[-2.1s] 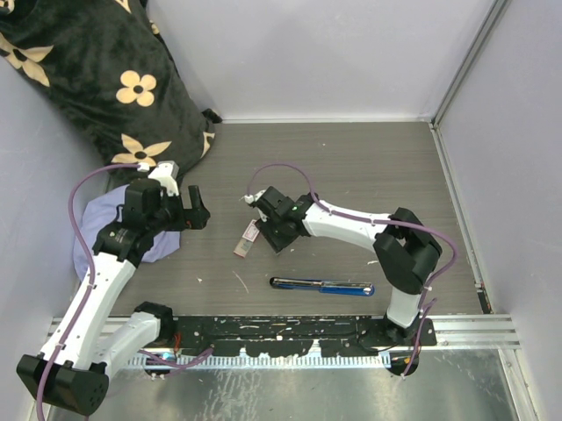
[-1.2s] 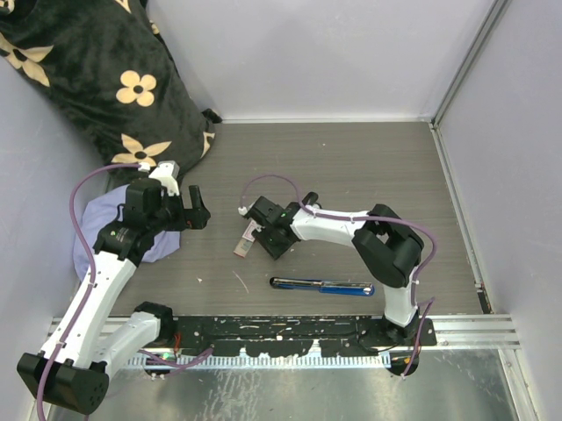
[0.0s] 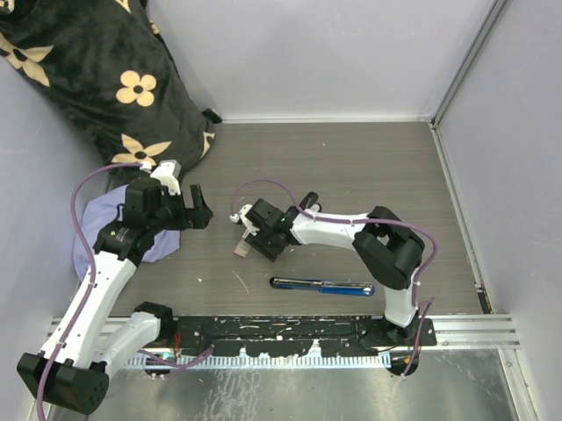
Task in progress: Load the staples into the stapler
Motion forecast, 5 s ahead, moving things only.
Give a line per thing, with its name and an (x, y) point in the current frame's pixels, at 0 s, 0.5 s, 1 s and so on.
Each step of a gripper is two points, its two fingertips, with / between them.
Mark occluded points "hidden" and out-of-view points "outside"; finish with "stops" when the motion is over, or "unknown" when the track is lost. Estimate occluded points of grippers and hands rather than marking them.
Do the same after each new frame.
robot's left gripper: (182, 213)/(212, 212) (183, 212)/(212, 212) (183, 212)/(212, 212) (183, 212)/(212, 212) (192, 215)/(220, 217) (237, 229)/(254, 234) (261, 241)/(277, 245) (271, 237)/(284, 240) (270, 239)/(280, 241) (268, 240)/(276, 242) (268, 242)/(275, 243)
robot's right gripper: (270, 254)/(277, 243) (274, 252)/(281, 240) (279, 255)/(286, 244) (280, 247)/(289, 238) (275, 243)/(284, 235) (309, 213)/(324, 208) (342, 208)/(358, 209) (344, 207)/(362, 207) stops

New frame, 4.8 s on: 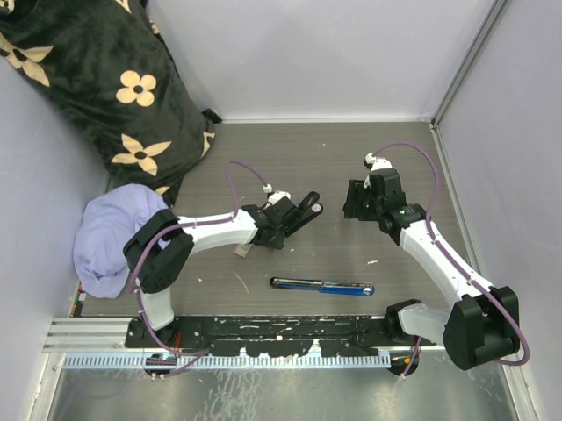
robot's left gripper: (268, 241)/(276, 243) (269, 242)/(274, 244) (271, 243)/(274, 244) (289, 240)/(291, 241) (321, 257)/(324, 259) (337, 272)/(338, 274) (340, 282)/(342, 285) stops
robot's right gripper: (345, 208)/(363, 208) (345, 208)/(363, 208) (345, 208)/(364, 208) (345, 208)/(364, 208) (346, 208)/(364, 208) (348, 207)/(367, 208) (361, 202)/(379, 206) stops

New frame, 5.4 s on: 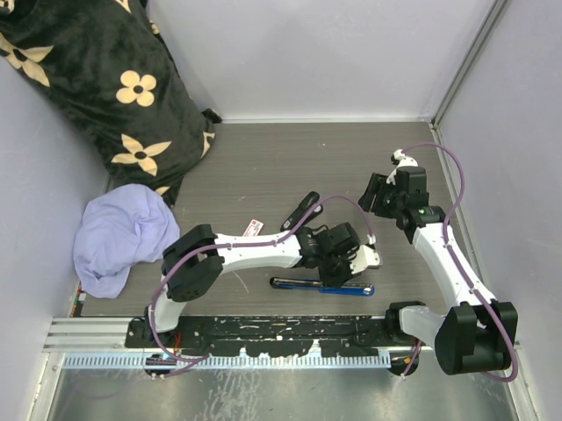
robot's left gripper: (339, 283)/(340, 286) (338, 282)/(338, 285) (337, 281)/(338, 284) (337, 281)/(338, 285) (337, 278)/(338, 286) (337, 276)/(339, 289) (340, 265)/(345, 284) (334, 258)/(341, 268) (332, 274)/(339, 284) (335, 276)/(342, 286) (336, 279)/(343, 290)

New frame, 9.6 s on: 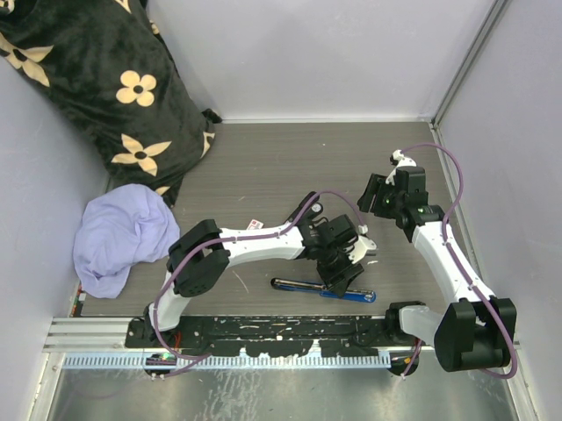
robot's left gripper: (337, 286)/(343, 297) (337, 288)/(343, 300) (338, 289)/(344, 301) (338, 291)/(344, 303) (338, 291)/(344, 303) (330, 277)/(340, 295) (272, 228)/(292, 238) (225, 212)/(248, 215) (268, 237)/(286, 241) (314, 277)/(323, 280) (305, 269)/(316, 272)
robot's right gripper: (360, 202)/(378, 206) (360, 202)/(378, 206) (360, 202)/(378, 206) (360, 202)/(378, 206) (360, 202)/(378, 206) (359, 202)/(377, 206) (339, 219)/(353, 221) (315, 253)/(328, 252) (323, 275)/(334, 278) (331, 288)/(341, 291) (332, 291)/(344, 294)

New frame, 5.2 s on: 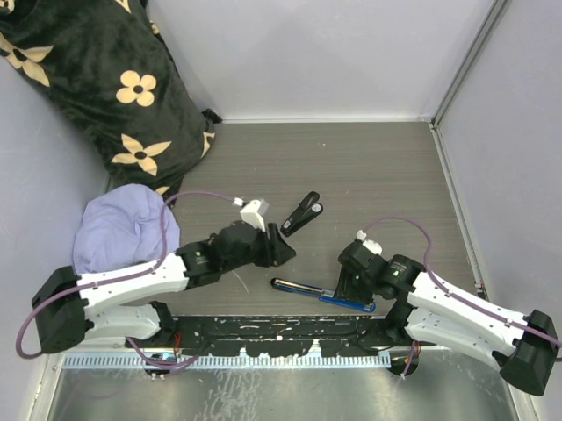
robot's left gripper: (284, 250)/(294, 251) (267, 243)/(278, 244) (266, 245)/(276, 246) stops

